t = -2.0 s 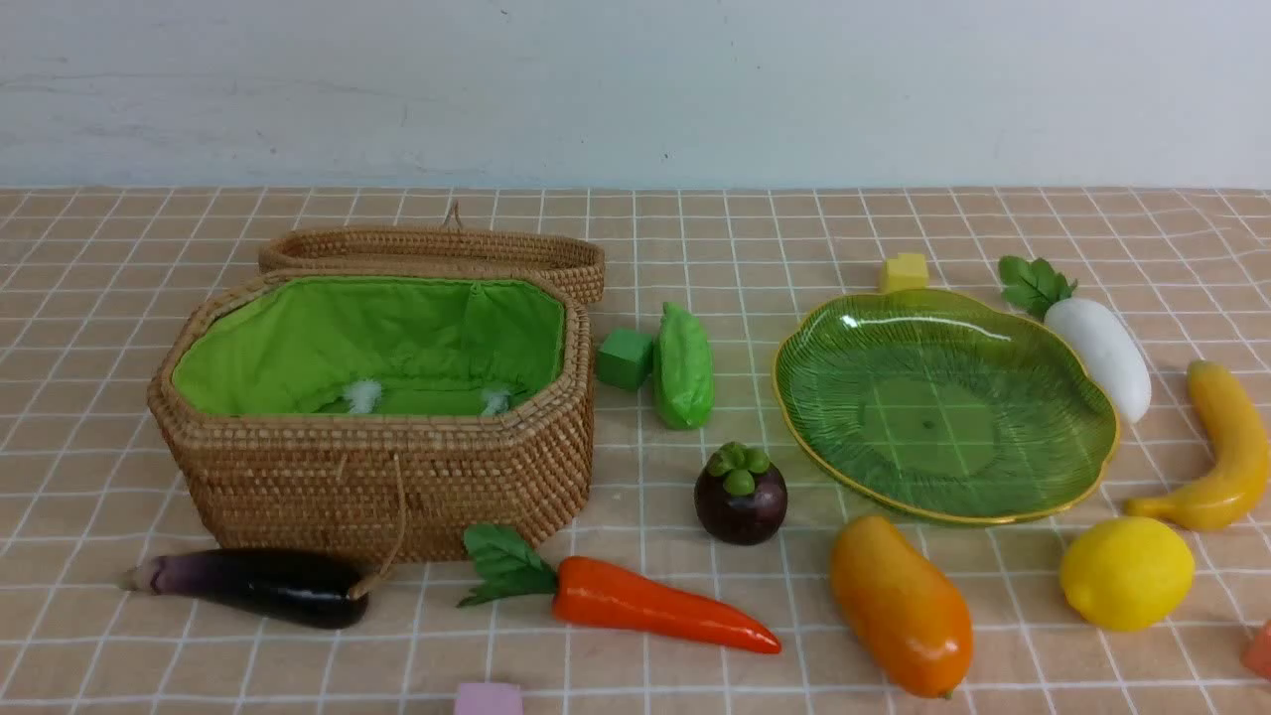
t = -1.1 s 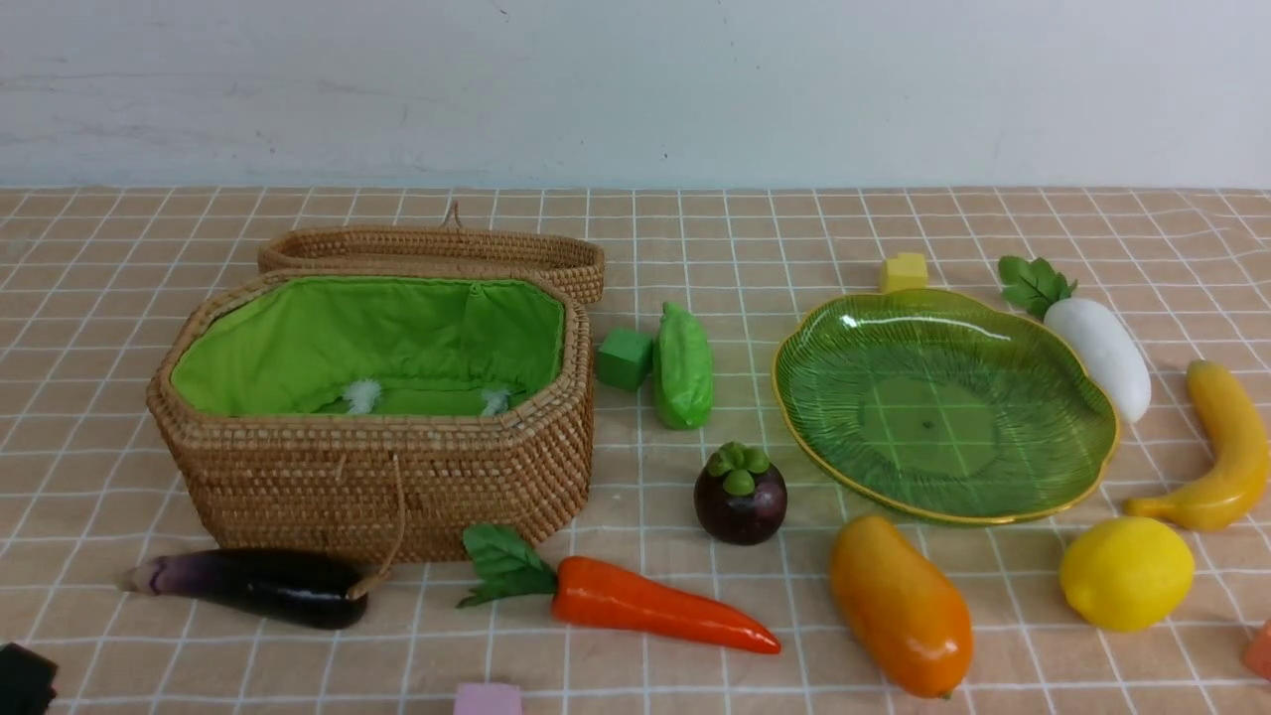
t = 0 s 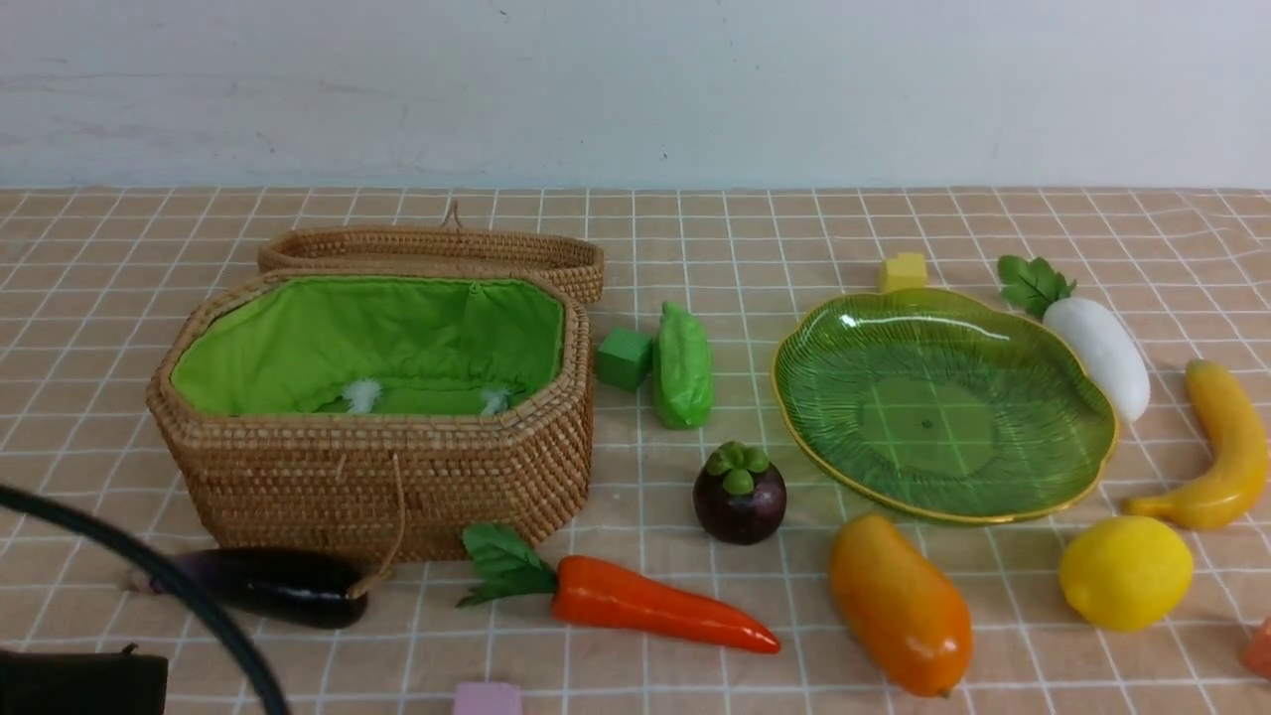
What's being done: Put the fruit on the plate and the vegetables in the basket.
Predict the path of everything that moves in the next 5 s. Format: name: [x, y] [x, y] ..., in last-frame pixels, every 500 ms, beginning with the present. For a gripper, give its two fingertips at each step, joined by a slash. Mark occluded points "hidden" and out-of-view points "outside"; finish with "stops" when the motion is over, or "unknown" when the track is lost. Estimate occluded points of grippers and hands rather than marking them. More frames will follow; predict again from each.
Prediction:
purple eggplant: [254, 586] [254, 586] hidden hidden hidden hidden [187, 636] [207, 563] [266, 385] hidden hidden
robot's left gripper: [147, 686]/[147, 686] [249, 663]/[251, 668] [222, 650]/[228, 701] [323, 581]/[313, 691] [248, 619]/outside [283, 585]/[271, 679] [258, 596]/[252, 678] [230, 630]/[228, 708] [320, 246]/[361, 332] [422, 235]/[465, 328] [589, 498]/[618, 542]

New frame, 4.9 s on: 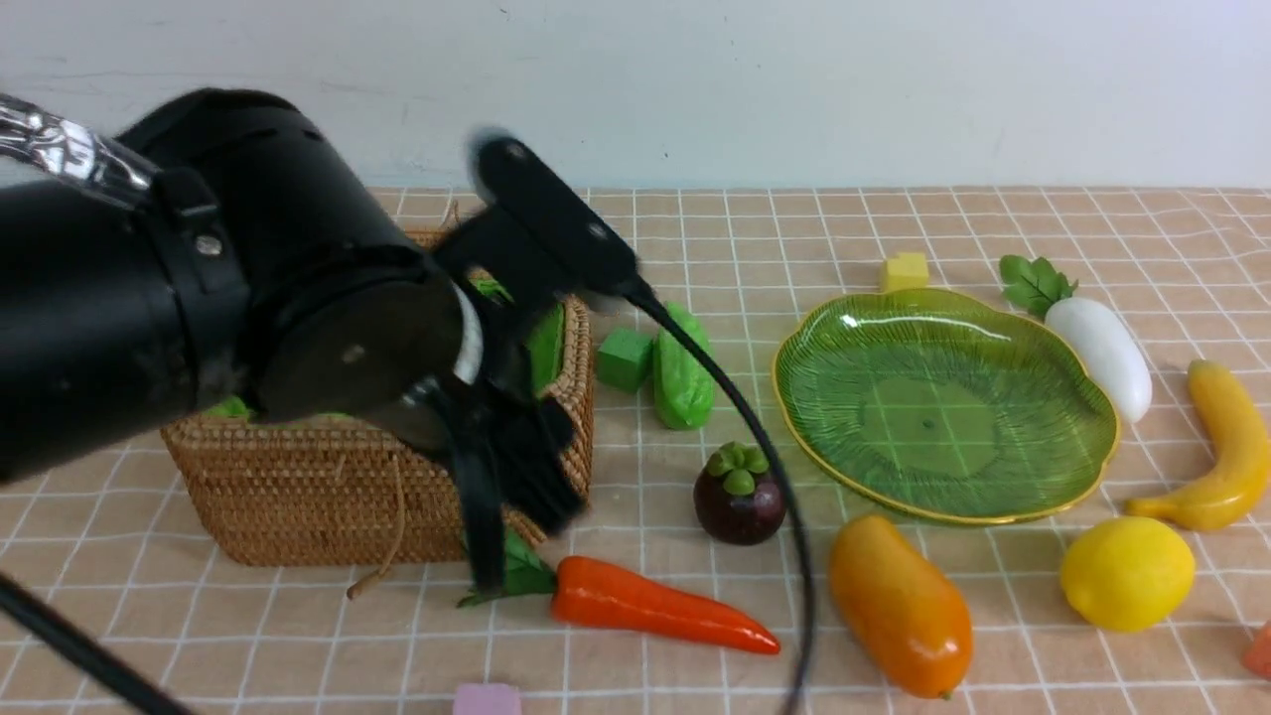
orange carrot with leaves: [624, 598] [624, 598] [577, 553] [499, 477] [421, 402] [390, 382] [391, 395] stops
green bitter gourd: [683, 367] [683, 367] [683, 367] [683, 367] [683, 367] [683, 367] [683, 367] [683, 367] [683, 367] [683, 367] [698, 272]
robot's left gripper: [467, 384]/[524, 449] [690, 599]/[696, 671] [697, 593]/[688, 653] [741, 594]/[737, 645] [527, 252]/[541, 300] [432, 283]/[492, 370] [740, 329]/[763, 339] [686, 331]/[756, 357] [649, 363]/[716, 384] [661, 386]/[715, 403] [676, 338]/[733, 360]

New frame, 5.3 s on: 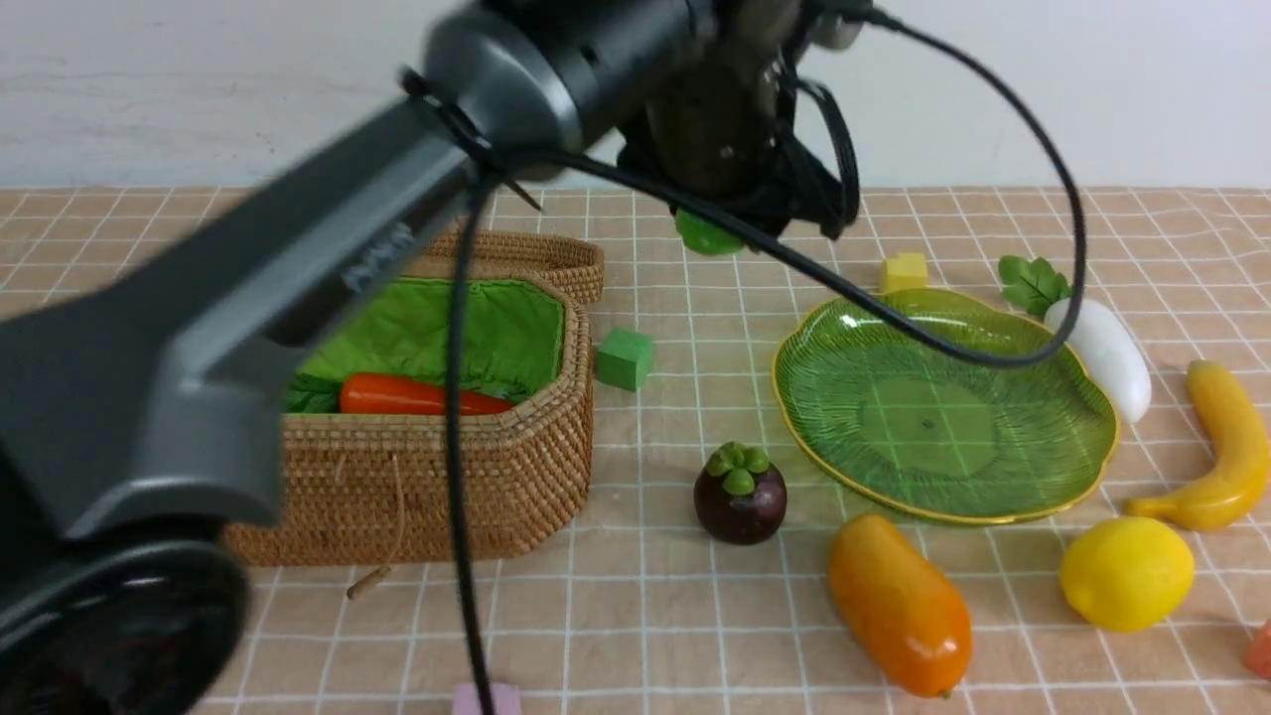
green bitter gourd: [709, 201] [419, 280] [334, 363] [341, 375] [348, 386] [355, 397] stops
dark purple mangosteen: [741, 496] [741, 496] [741, 496] [741, 496] [742, 496] [743, 496] [825, 443] [908, 390] [931, 415] hidden hidden
robot's left gripper: [690, 198]/[757, 234] [352, 266]/[373, 341] [281, 289]/[321, 375] [328, 229]/[354, 240] [142, 474]/[142, 474] [149, 596]/[149, 596] [150, 595]/[150, 595] [160, 575]/[160, 575] [177, 550]/[177, 550] [178, 555]/[178, 555] [186, 597]/[186, 597]
robot's right gripper: outside outside outside [1205, 462]/[1230, 442] [822, 456]/[850, 437] [698, 518]/[771, 454] [703, 536]/[764, 471] [733, 431]/[801, 381] [884, 409]/[973, 404] [897, 445]/[980, 429] [850, 629]/[948, 587]

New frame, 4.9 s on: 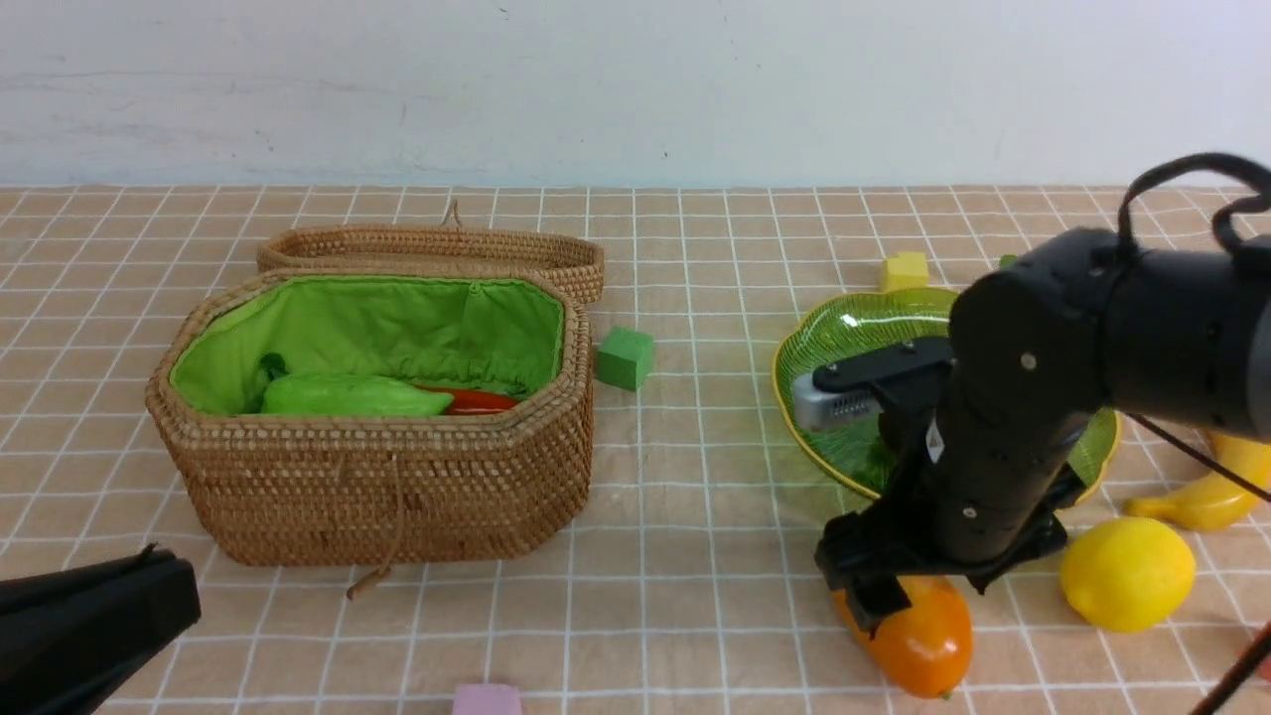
orange mango: [902, 606] [943, 547] [985, 488] [1027, 429] stops
yellow lemon: [1126, 574] [1126, 574] [1126, 574] [1126, 574] [1126, 574] [1130, 567] [1132, 575] [1094, 492] [1031, 338] [964, 339] [948, 348]
robot's left gripper: [184, 582]/[184, 582] [187, 603]/[187, 603] [176, 529]/[176, 529] [176, 528]/[176, 528] [188, 557]/[188, 557] [193, 580]/[193, 580] [195, 593]/[195, 594] [195, 594]/[195, 594] [186, 544]/[186, 544] stops
robot's right gripper: [857, 615]/[960, 574] [827, 652]/[910, 617] [983, 402]/[1075, 399] [1036, 398]/[1142, 400] [1128, 532]/[1242, 585] [1086, 527]/[1185, 579] [1080, 565]/[1184, 599] [1071, 599]/[1169, 627] [980, 317]/[1070, 324] [920, 326]/[1009, 321] [1218, 376]/outside

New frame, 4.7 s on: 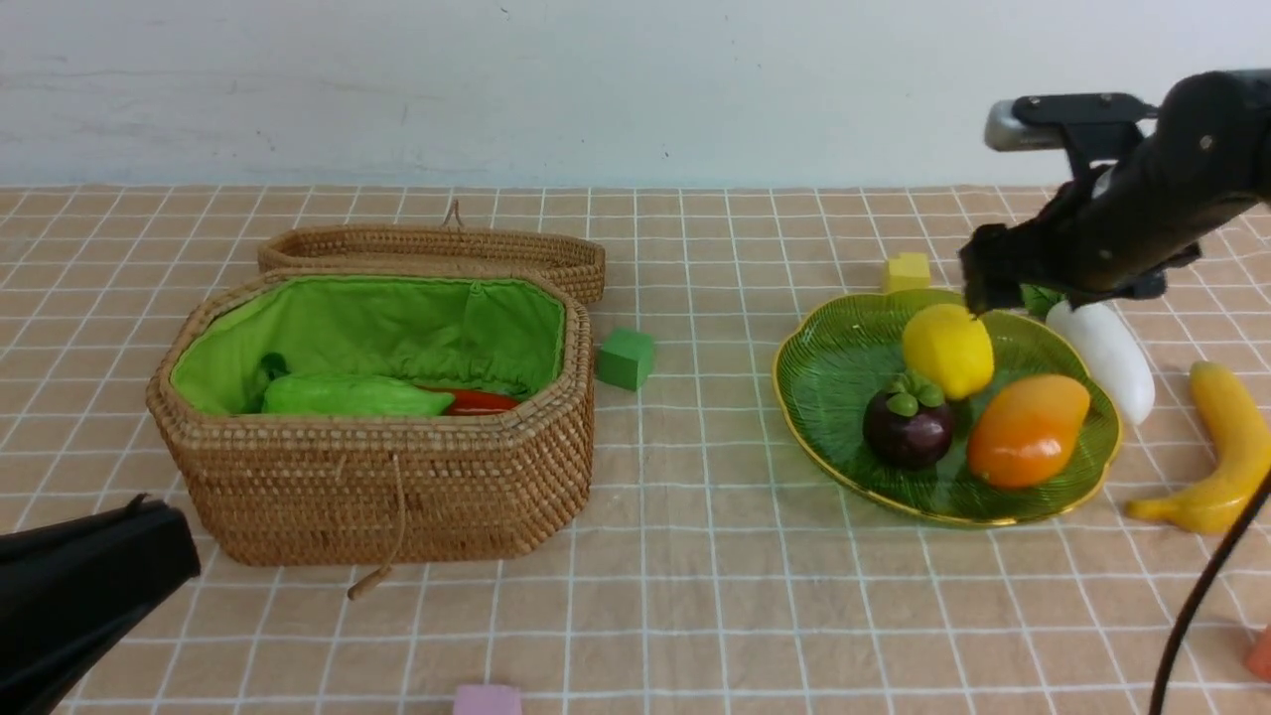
yellow lemon: [947, 350] [948, 346] [949, 343] [949, 342] [951, 343] [951, 344] [951, 342] [933, 337] [916, 332] stops
yellow banana: [1225, 459] [1225, 459] [1228, 436] [1239, 322] [931, 299] [935, 297] [993, 363] [966, 409] [930, 439] stops
robot's left gripper: [184, 536]/[184, 536] [184, 535]/[184, 536] [183, 534]/[185, 536] [182, 533]/[185, 535] [188, 556]/[190, 558] [192, 580]/[194, 581] [190, 568]/[193, 570] [186, 546]/[188, 547] [173, 504]/[177, 506] stops
robot's right gripper: [978, 302]/[1071, 294] [1220, 448]/outside [1196, 470]/[1258, 490] [1208, 332]/[1264, 342] [856, 301]/[897, 303] [889, 327]/[931, 338] [991, 375]/[1036, 391] [973, 360]/[1058, 388] [1148, 314]/[1227, 324] [1060, 314]/[1139, 333] [1068, 348]/[1136, 362]

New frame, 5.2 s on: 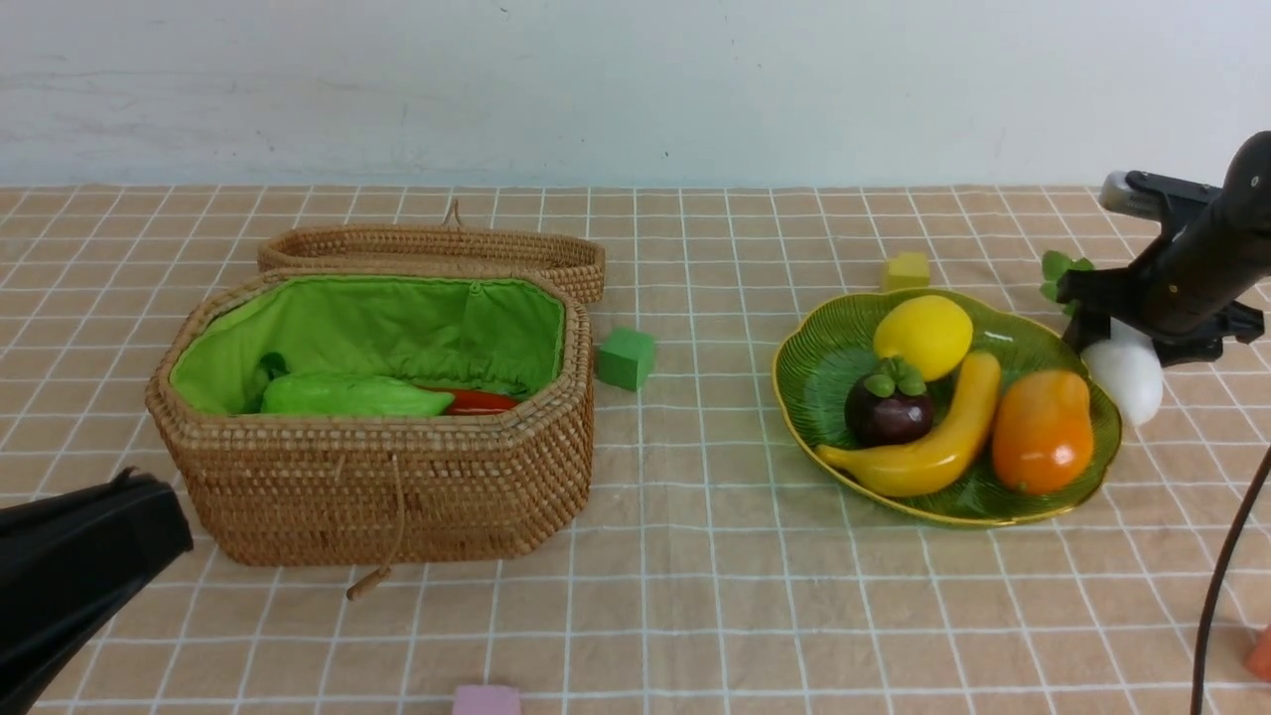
green bitter gourd: [355, 397] [355, 397] [342, 395] [329, 393] stops
white radish with leaves: [1112, 344] [886, 89] [715, 208] [544, 326] [441, 397] stops
robot's left gripper: [174, 509]/[179, 512] [174, 548]/[180, 551] [163, 556]/[169, 561] [161, 544]/[164, 547] [54, 663]/[54, 664] outside outside outside outside outside outside
robot's right gripper: [1072, 347]/[1140, 360] [830, 94]/[889, 89] [332, 289]/[390, 236] [608, 202]/[668, 177] outside outside outside outside stops

